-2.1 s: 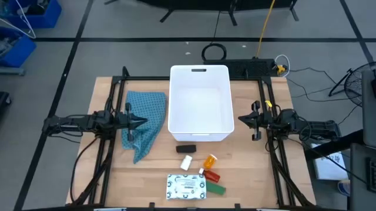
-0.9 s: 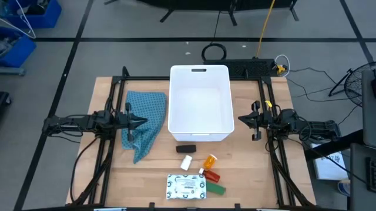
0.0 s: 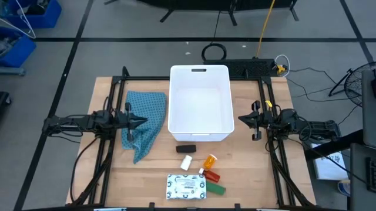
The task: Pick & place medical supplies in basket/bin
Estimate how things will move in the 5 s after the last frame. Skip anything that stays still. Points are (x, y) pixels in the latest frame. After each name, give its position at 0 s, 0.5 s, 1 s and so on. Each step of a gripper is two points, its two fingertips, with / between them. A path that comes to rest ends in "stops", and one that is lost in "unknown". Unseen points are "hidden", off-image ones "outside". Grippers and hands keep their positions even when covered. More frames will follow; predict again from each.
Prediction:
green bandage roll: (216, 188) (216, 188) (216, 188) (216, 188) (216, 188) (216, 188) (216, 188) (215, 190) (215, 189) (214, 181) (226, 183)
robot's right gripper: (238, 118)/(238, 118) (238, 118)/(238, 118) (242, 116)/(242, 116) (236, 119)/(236, 117) (220, 160)/(219, 151) (216, 187)/(217, 177) (220, 195)/(222, 186) (218, 192)/(220, 184) (218, 194)/(220, 188) (220, 183)/(220, 180) (228, 178)/(227, 177)

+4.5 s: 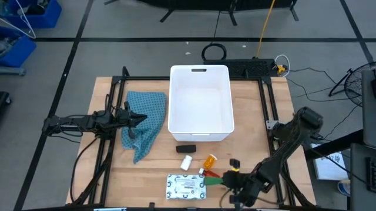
green bandage roll: (214, 181) (226, 183) (236, 164) (217, 122) (199, 84) (196, 100) (196, 106) (197, 106) (199, 106) (201, 108) (202, 109)
robot's right gripper: (220, 183)/(220, 180) (228, 178)/(227, 177) (234, 161)/(233, 159) (221, 119)/(221, 116) (205, 87)/(205, 85) (200, 100)/(200, 99) (202, 106)/(201, 105) (202, 105)/(201, 99) (204, 99)/(203, 90) (216, 83)/(217, 77) (229, 112)/(229, 112)

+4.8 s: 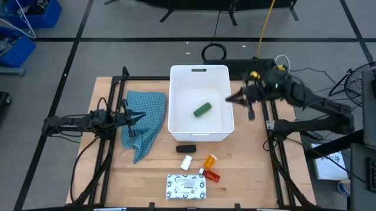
black bandage roll: (186, 149) (186, 149) (186, 149) (186, 149) (186, 149) (186, 149) (187, 151) (187, 154) (178, 148) (170, 143) (163, 139)
robot's left gripper: (146, 113)/(146, 114) (145, 110)/(146, 112) (152, 117)/(152, 118) (173, 145)/(173, 147) (185, 153)/(181, 160) (186, 145)/(181, 158) (184, 143)/(181, 152) (182, 150)/(181, 152) (168, 149)/(168, 152) (160, 136)/(160, 139) (160, 136)/(160, 139)
robot's right gripper: (226, 100)/(226, 99) (230, 113)/(230, 113) (230, 115)/(230, 115) (230, 115)/(230, 115) (230, 116)/(230, 116) (230, 121)/(230, 121) (230, 120)/(230, 120) (230, 120)/(230, 120) (236, 126)/(236, 126) (220, 150)/(220, 150) (212, 151)/(212, 151)

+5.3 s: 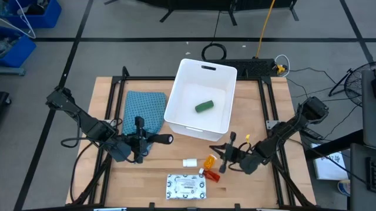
black bandage roll: (163, 139) (163, 139) (163, 139) (165, 137) (174, 123) (188, 97) (206, 81) (211, 88) (209, 96) (209, 101) hidden
white plastic bin: (200, 100) (201, 99) (204, 97) (206, 94) stops
robot's left gripper: (160, 135)/(160, 138) (160, 136)/(160, 138) (159, 136)/(159, 139) (160, 136)/(160, 138) (170, 122)/(170, 124) (186, 92)/(186, 95) (201, 80)/(201, 83) (205, 90)/(205, 92) (204, 98)/(204, 100) (202, 102)/(203, 107) (199, 84)/(198, 98)
robot's right gripper: (210, 146)/(210, 146) (219, 134)/(219, 134) (226, 126)/(226, 126) (224, 139)/(224, 139) (246, 132)/(246, 132) (243, 119)/(243, 119) (243, 115)/(243, 115) stops

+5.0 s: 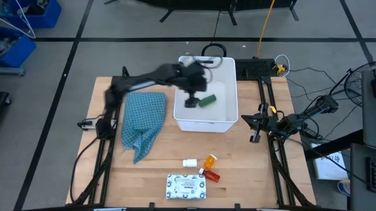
robot's left gripper: (201, 86)/(199, 100) (161, 87)/(161, 88) (156, 104)/(156, 104) (152, 112)/(152, 112) stops
robot's right gripper: (243, 115)/(243, 115) (243, 117)/(243, 117) (243, 117)/(243, 117) (242, 118)/(242, 118) (241, 118)/(241, 118) (241, 118)/(241, 118) (227, 128)/(227, 128) (211, 157)/(212, 153) (217, 171)/(220, 162) (212, 177)/(216, 168) (211, 179)/(215, 169)

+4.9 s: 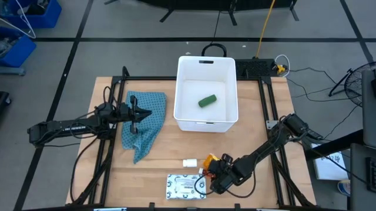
red bottle with white cap: (210, 175) (210, 173) (209, 171) (211, 168) (224, 160) (233, 151) (241, 142) (223, 106) (205, 69) (200, 72) (200, 83)
robot's right gripper: (211, 179)/(215, 170) (213, 180)/(215, 173) (213, 179)/(215, 173) (211, 175)/(210, 167) (228, 162)/(225, 154) (241, 153)/(238, 146) (238, 147)/(237, 139) (237, 99)/(240, 91) (208, 68)/(209, 61) (196, 83)/(196, 77) (201, 87)/(200, 82)

